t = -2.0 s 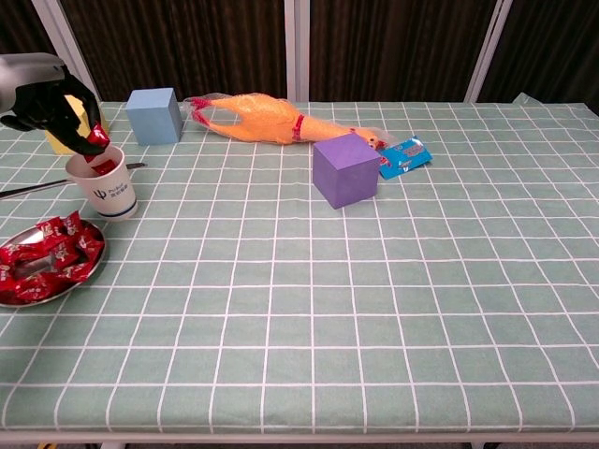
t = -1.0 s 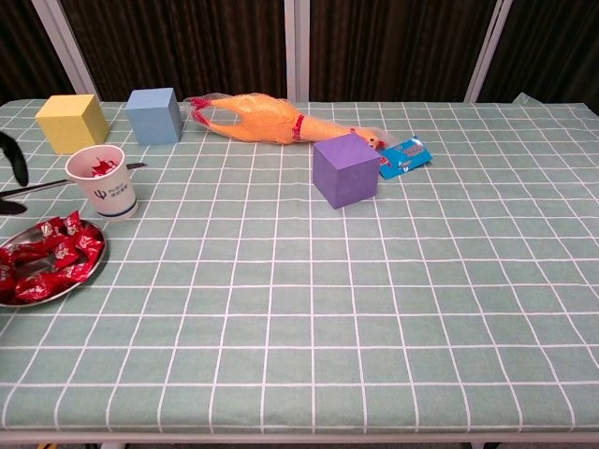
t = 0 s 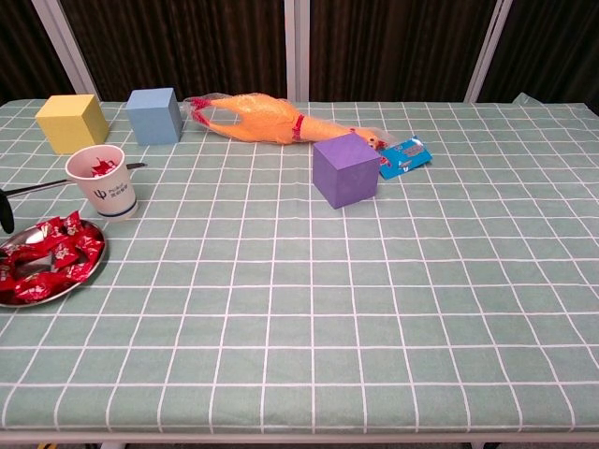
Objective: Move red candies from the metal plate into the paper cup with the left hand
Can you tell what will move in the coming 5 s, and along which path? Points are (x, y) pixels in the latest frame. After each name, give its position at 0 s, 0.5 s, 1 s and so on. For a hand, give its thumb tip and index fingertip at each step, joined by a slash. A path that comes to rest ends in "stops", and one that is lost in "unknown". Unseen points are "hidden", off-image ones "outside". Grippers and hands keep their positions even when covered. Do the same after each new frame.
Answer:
red wrapped candy: (25, 253) (25, 253) (26, 251) (28, 250) (24, 242) (9, 187) (49, 159) (80, 148) (97, 159) (105, 168) (105, 168)
left robot hand: (6, 255)/(9, 231) (20, 255)/(22, 232) (23, 259)/(22, 239) (27, 262)/(26, 240) (23, 250)/(22, 233) (4, 197)/(4, 176) (45, 167)/(44, 148) (76, 155)/(74, 138) (87, 154)/(89, 134) (68, 157)/(72, 136) (20, 210)/(24, 187)

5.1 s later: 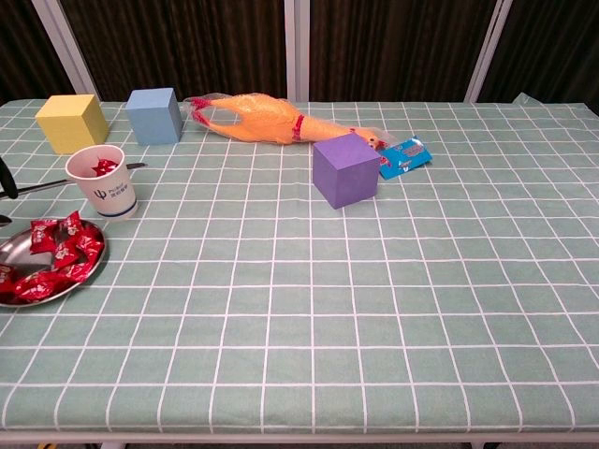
red wrapped candy: (44, 236) (44, 236) (44, 236) (37, 239) (36, 242) (37, 241) (37, 242) (35, 240) (28, 211) (23, 141) (74, 130)
left robot hand: (10, 221)/(14, 197) (22, 239)/(25, 216) (47, 247)/(56, 225) (29, 247)/(36, 224) (22, 249)/(28, 228) (33, 248)/(37, 229) (37, 250)/(38, 233) (36, 249)/(34, 232) (28, 221)/(25, 203) (22, 151)/(16, 132) (75, 141)/(71, 122)

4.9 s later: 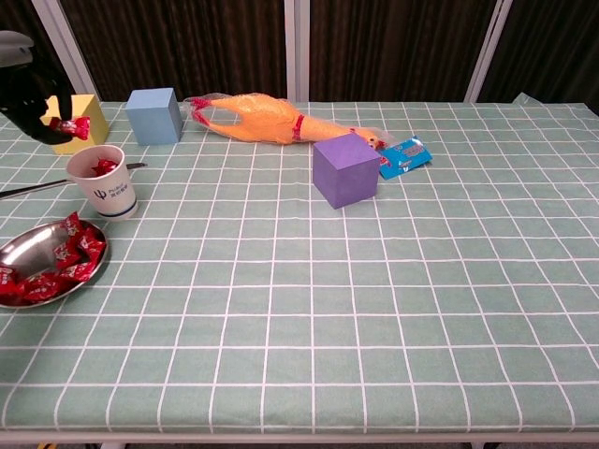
red wrapped candy: (70, 127) (90, 141) (85, 158) stops
left robot hand: (71, 138)/(66, 119) (91, 152)/(87, 134) (92, 148)/(89, 130) (22, 181)/(19, 159) (5, 232)/(4, 206) (33, 254)/(36, 224) (58, 258)/(63, 230) (66, 264)/(72, 239) (78, 268)/(83, 244) (57, 265)/(62, 241) (42, 258)/(46, 236)

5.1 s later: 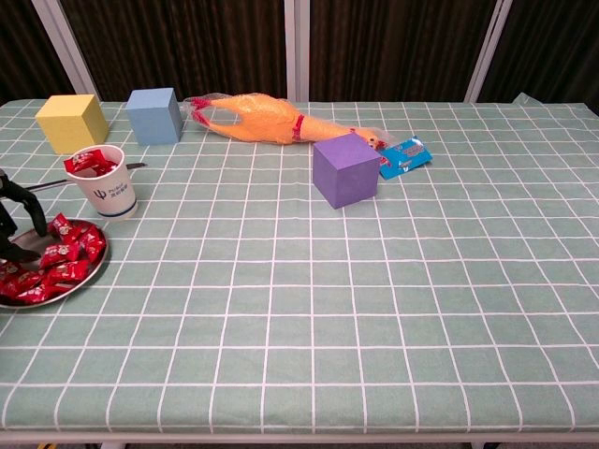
red wrapped candy: (60, 254) (62, 253) (62, 252) (62, 252) (54, 249) (28, 217) (27, 151) (82, 139) (91, 144) (97, 147) (108, 155)
left robot hand: (39, 256)/(43, 235) (65, 259)/(66, 237) (59, 264)/(62, 241) (62, 264)/(66, 241) (60, 259)/(59, 238) (38, 227)/(36, 207) (40, 160)/(36, 140) (93, 148)/(90, 128) (100, 151)/(99, 134) (102, 152)/(101, 137) (93, 150)/(93, 137)

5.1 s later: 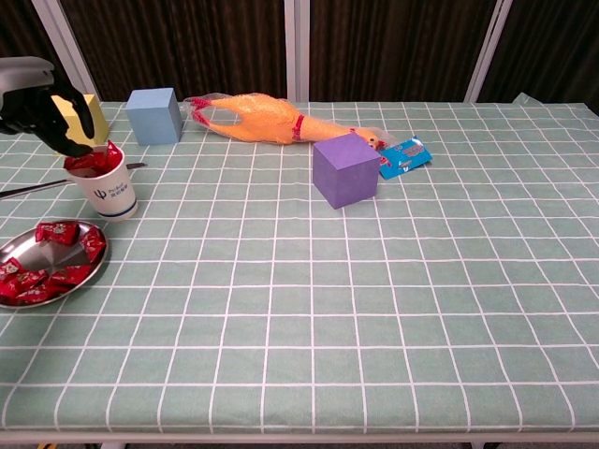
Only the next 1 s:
left robot hand: (91, 150)/(91, 137) (61, 103)/(52, 67) outside

